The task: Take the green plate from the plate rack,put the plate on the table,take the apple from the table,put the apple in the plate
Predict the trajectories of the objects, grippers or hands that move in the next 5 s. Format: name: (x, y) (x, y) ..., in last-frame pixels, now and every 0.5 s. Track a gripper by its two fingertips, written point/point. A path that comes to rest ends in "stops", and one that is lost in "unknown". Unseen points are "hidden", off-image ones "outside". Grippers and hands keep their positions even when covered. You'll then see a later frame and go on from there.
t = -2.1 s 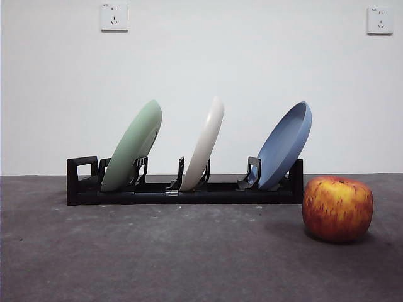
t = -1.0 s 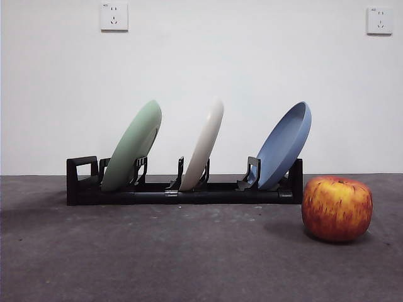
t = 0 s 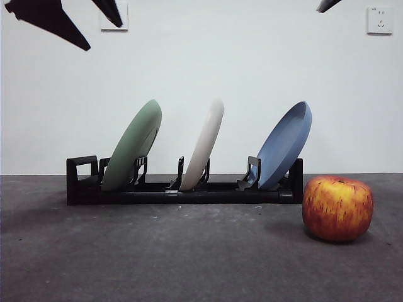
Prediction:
green plate: (132, 145) (132, 145) (132, 145) (134, 134) (139, 103) hidden (35, 70) (108, 156) (155, 211) (164, 223) (164, 223)
left gripper: (88, 49)/(120, 26) (122, 73)/(159, 57) (135, 112)/(166, 104) (150, 96)/(161, 97) (160, 69)/(168, 72) outside (37, 30)/(45, 33) (140, 128)/(148, 134) (198, 203)/(209, 214) (201, 228)/(216, 246) (223, 3)/(201, 13)
right gripper: (296, 0)/(319, 11) (300, 0)/(323, 7) (304, 0)/(327, 8) (304, 0)/(328, 8) (308, 0)/(331, 8) (319, 0)/(342, 9) (325, 0)/(348, 9) (325, 0)/(348, 9) (325, 0)/(348, 9) (325, 0)/(348, 9) outside

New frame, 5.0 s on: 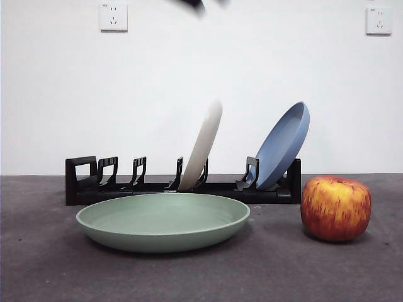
red-yellow apple: (338, 209) (338, 209) (338, 209) (338, 209) (334, 206) (309, 160) (223, 40) (166, 95) (176, 196) stops
right gripper: outside outside (329, 111)/(398, 128) (300, 170)/(370, 173) (305, 195)/(365, 189) (284, 145)/(339, 145) (208, 16)/(253, 43) (147, 75)/(196, 95) (154, 184)/(205, 184) (152, 187)/(206, 187) (147, 177)/(211, 184)

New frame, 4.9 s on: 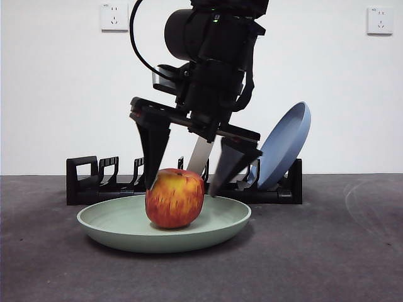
right gripper: (149, 189)/(211, 194) (143, 128)/(209, 141) (167, 0)/(221, 15) outside outside outside outside outside outside outside outside

